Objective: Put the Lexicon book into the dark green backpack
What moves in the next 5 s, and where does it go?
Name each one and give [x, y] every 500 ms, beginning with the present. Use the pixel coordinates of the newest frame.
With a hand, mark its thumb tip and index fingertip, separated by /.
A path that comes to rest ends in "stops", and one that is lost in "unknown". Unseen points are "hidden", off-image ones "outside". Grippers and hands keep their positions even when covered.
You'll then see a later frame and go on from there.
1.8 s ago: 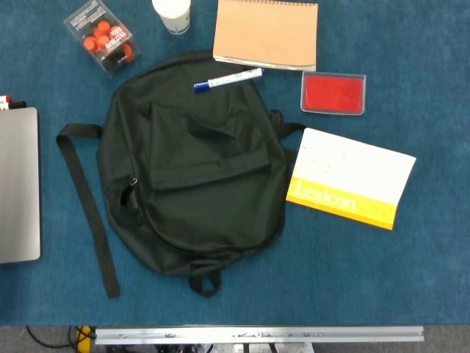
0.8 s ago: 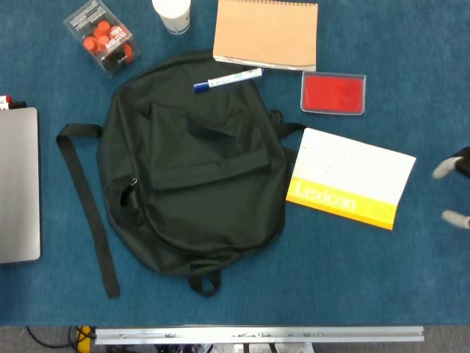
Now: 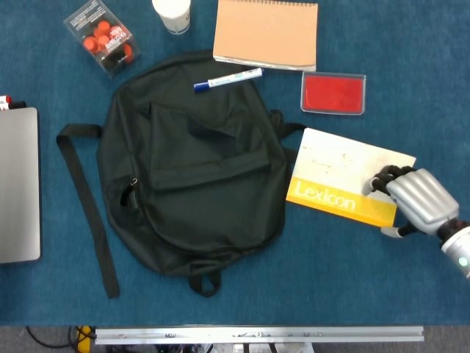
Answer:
white and yellow Lexicon book: [350, 178] [348, 178] [362, 171] [375, 165] [373, 165] [369, 159] [365, 152] [366, 132] [363, 127] [359, 125] [361, 123]
left robot hand: outside outside outside outside outside outside outside [1, 204]/[1, 155] [4, 207]/[6, 158] [6, 209]/[9, 161] [8, 210]/[11, 163]
right robot hand: [383, 230]/[365, 193] [381, 229]/[355, 179] [394, 223]/[371, 168] [411, 207]/[391, 152] [403, 215]/[379, 163] [399, 204]/[378, 158] [395, 192]/[377, 154] [402, 162]/[389, 135] [398, 156]/[392, 137] [393, 152]/[392, 139] [394, 150]/[397, 141]

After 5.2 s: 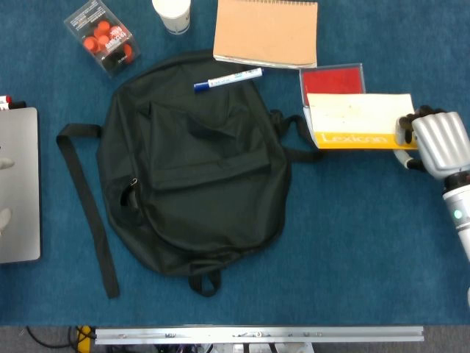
white and yellow Lexicon book: [363, 122] [379, 110] [406, 84] [429, 77] [437, 79] [440, 81] [441, 82] [449, 77] [450, 76] [433, 92] [367, 157]
left robot hand: [8, 211]/[12, 163] [23, 215]/[33, 169] [60, 224]/[84, 186] [112, 237]/[145, 211] [145, 240]/[177, 217] [154, 236]/[186, 213] [146, 237]/[174, 213] [176, 243]/[197, 227] [196, 233]/[203, 223] [195, 211]/[194, 202] [188, 169]/[182, 158]
right robot hand: [396, 149]/[400, 143] [413, 141]/[417, 133] [441, 123]/[446, 114] [464, 120]/[466, 110] outside outside outside outside outside outside [406, 201]/[411, 190]

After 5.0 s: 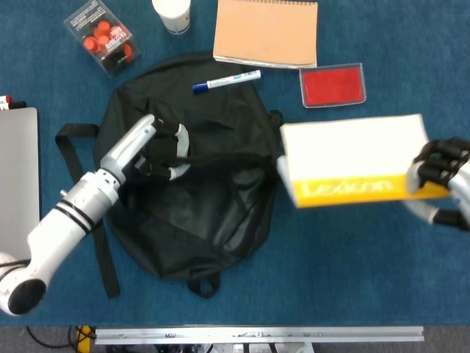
white and yellow Lexicon book: [363, 161] [323, 194] [261, 213] [219, 204] [201, 198] [203, 191] [197, 175] [198, 181] [196, 173] [201, 178] [201, 178]
white marker with blue cap: [227, 81] [227, 81] [227, 80] [226, 79] [225, 77] [223, 70] stops
left robot hand: [188, 166]/[181, 155] [192, 138]/[184, 127] [196, 122]/[186, 111] [189, 116]/[178, 106] [179, 115]/[167, 104] [174, 119]/[163, 109] [168, 123]/[157, 113] [164, 124]/[153, 114] [162, 126]/[151, 116] [162, 125]/[151, 116] [161, 141]/[152, 131]
right robot hand: [406, 201]/[411, 190] [355, 238]/[362, 228] [292, 252]/[296, 243] [247, 241]/[248, 233] [227, 234]/[229, 227] [229, 226]/[229, 217] [220, 206]/[219, 197] [221, 210]/[220, 202] [222, 199]/[220, 193] [233, 207]/[200, 170] [265, 214]/[229, 171]

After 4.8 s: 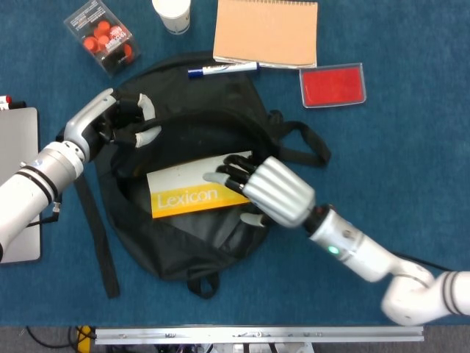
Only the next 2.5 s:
white marker with blue cap: [223, 70] [223, 70] [224, 74] [225, 81] stops
left robot hand: [160, 128]/[150, 118] [162, 156]/[155, 146] [158, 183]/[161, 147] [139, 184]/[149, 108] [74, 152]/[75, 85] [13, 176]/[12, 116]
right robot hand: [242, 217]/[205, 176] [291, 211]/[256, 165] [325, 204]/[294, 153] [354, 186]/[329, 134] [430, 158]/[430, 135] outside

